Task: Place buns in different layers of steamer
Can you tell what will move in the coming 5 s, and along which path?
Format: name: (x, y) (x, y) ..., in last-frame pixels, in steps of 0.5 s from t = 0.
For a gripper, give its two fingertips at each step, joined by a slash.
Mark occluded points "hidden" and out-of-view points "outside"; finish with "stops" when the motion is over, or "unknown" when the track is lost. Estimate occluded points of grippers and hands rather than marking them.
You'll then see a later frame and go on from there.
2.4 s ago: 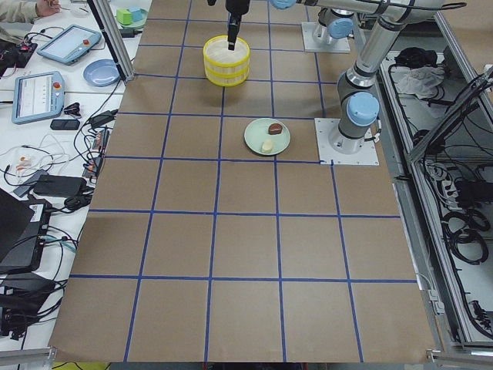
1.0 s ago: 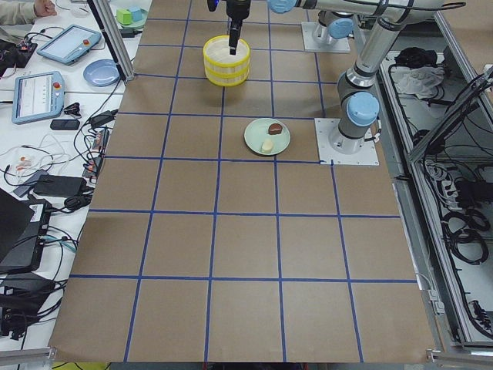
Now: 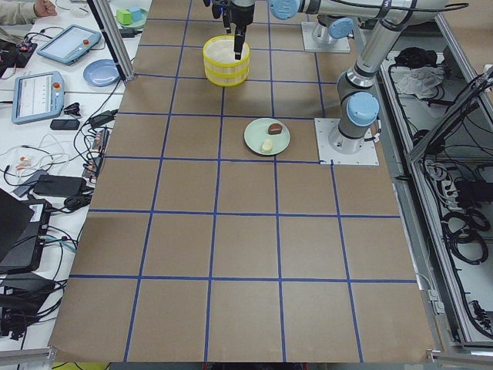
yellow-rimmed steamer layer: (226, 55) (227, 53) (228, 50) (229, 42) (234, 28) (239, 13) (243, 0) stops
robot's left gripper: (238, 60)/(241, 46) (237, 64)/(239, 49) (237, 72)/(238, 57) (237, 84)/(238, 68) (240, 98)/(242, 81) (240, 102)/(242, 85) (241, 114)/(244, 97) (249, 128)/(251, 111) (259, 143)/(260, 126) (264, 147)/(266, 131) (267, 152)/(269, 137)
robot's right gripper: (230, 33)/(232, 24) (232, 40)/(233, 35) (233, 39)/(233, 38) (233, 25)/(233, 24) outside outside outside stops

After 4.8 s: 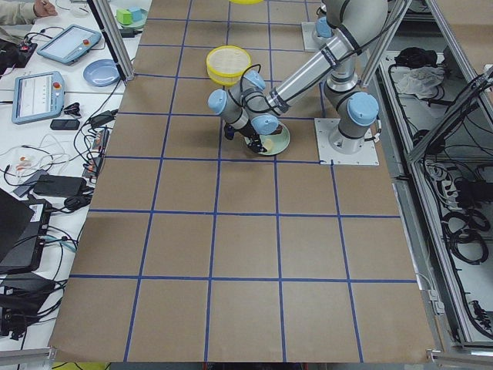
yellow-rimmed steamer layer: (246, 0) (248, 0) (248, 0) (248, 0) (248, 0) (248, 0) (248, 0) (248, 0) (247, 0) (247, 0) (236, 11)
pale cream bun: (267, 146) (269, 143) (266, 139) (259, 133) hidden hidden hidden hidden hidden hidden hidden
robot's left gripper: (266, 151)/(268, 135) (267, 151)/(268, 136) (265, 145)/(266, 140) (255, 138)/(255, 136) (236, 114)/(236, 112) (225, 86)/(225, 84) (223, 67)/(223, 66) (224, 59)/(224, 57) (226, 61)/(224, 52) (222, 67)/(217, 50) (226, 83)/(220, 67)

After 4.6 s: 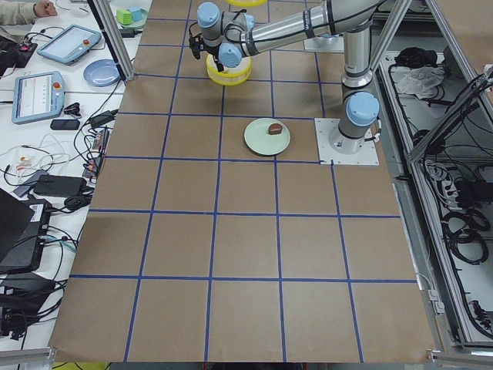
yellow-rimmed steamer layer: (246, 0) (231, 16) (225, 30) (225, 42) (227, 51) stops
brown bun: (275, 129) (275, 129) (275, 129) (275, 129) (275, 129) (275, 129) (275, 129) (275, 129) (272, 127) (265, 123) (247, 104)
robot's left gripper: (221, 71)/(216, 54) (230, 89)/(225, 73) (249, 110)/(242, 95) (267, 120)/(259, 105) (272, 125)/(264, 110) (273, 131)/(265, 116) (274, 133)/(268, 119) (275, 134)/(270, 122) (273, 131)/(272, 128) (265, 127)/(264, 124) (243, 105)/(242, 103)
robot's right gripper: outside outside (227, 22)/(227, 21) (227, 31)/(227, 30) (229, 36)/(229, 35) (230, 38)/(230, 37) (230, 39)/(230, 38) (230, 39)/(230, 38) (231, 39)/(231, 38) (228, 33)/(228, 27) outside

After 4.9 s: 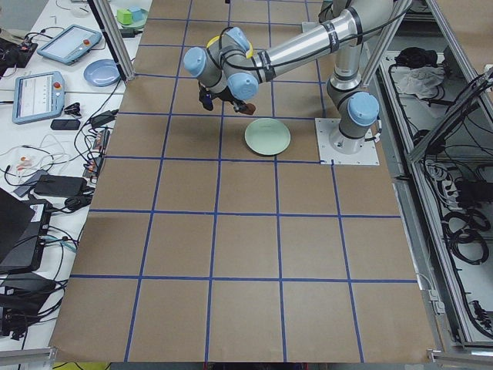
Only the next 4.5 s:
brown bun: (249, 109) (234, 75) (220, 43) hidden hidden hidden (223, 46) stops
robot's left gripper: (246, 110)/(245, 108) (227, 74)/(226, 72) (220, 43)/(219, 42) (225, 36)/(224, 35) (225, 40)/(219, 28) (216, 44)/(208, 26) (211, 55)/(207, 37) (227, 54)/(225, 40) (236, 48)/(236, 34) (238, 46)/(237, 31)
robot's right gripper: (228, 5)/outside outside outside stops

